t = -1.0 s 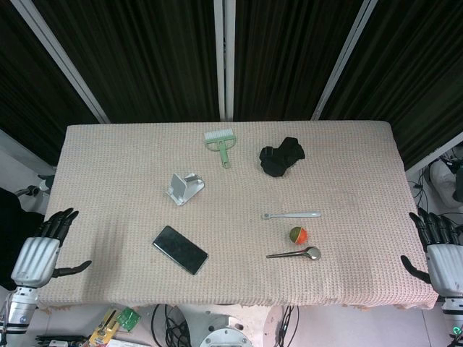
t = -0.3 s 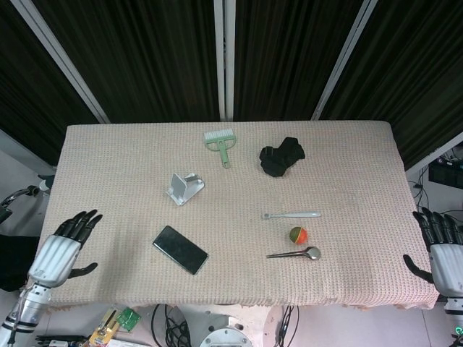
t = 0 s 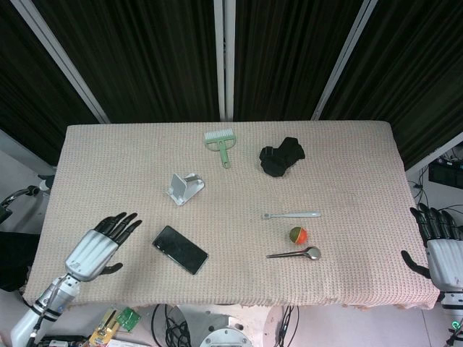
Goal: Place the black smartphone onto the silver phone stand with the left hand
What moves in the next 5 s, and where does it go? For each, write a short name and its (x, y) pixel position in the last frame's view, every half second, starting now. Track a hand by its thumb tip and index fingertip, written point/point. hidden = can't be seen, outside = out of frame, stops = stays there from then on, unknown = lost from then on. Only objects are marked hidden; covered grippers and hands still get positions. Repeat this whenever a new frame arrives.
black smartphone: (180, 250) (180, 250) (180, 250) (180, 249) (181, 249) (180, 249) (180, 246) (172, 231) (154, 208) (157, 190) (170, 182)
left robot hand: (122, 265)/(142, 220) (168, 277)/(195, 239) (185, 272)/(213, 236) (189, 272)/(215, 239) (188, 270)/(209, 242) (186, 270)/(204, 246) (186, 265)/(202, 240) (179, 246)/(188, 221) (163, 215)/(161, 195) (167, 193)/(159, 176) (180, 183)/(171, 168)
right robot hand: (402, 251)/(411, 208) (407, 252)/(417, 209) (417, 254)/(429, 210) (417, 255)/(429, 211) (419, 255)/(431, 212) (419, 256)/(431, 212) (418, 256)/(430, 213) (417, 256)/(429, 212) (415, 255)/(425, 211) (416, 254)/(427, 211) (420, 255)/(432, 212)

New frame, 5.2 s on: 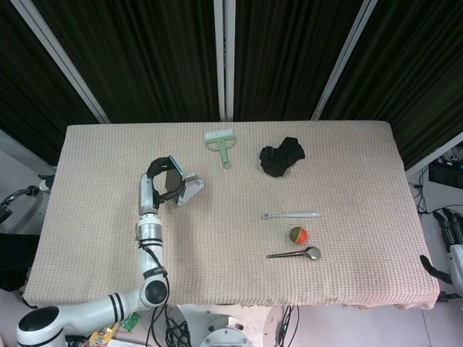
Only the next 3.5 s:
left robot hand: (184, 181)/(175, 167) (188, 181)/(179, 168) (187, 180)/(179, 168) (188, 181)/(175, 164) (191, 184)/(170, 156) (195, 191)/(170, 153) (156, 205)/(133, 160) (106, 236)/(90, 189)
right robot hand: (421, 256)/(434, 212) (429, 259)/(443, 215) (428, 259)/(442, 214) (429, 259)/(443, 215) (431, 259)/(445, 214) (430, 257)/(446, 214) (424, 257)/(438, 214) (413, 257)/(423, 214)

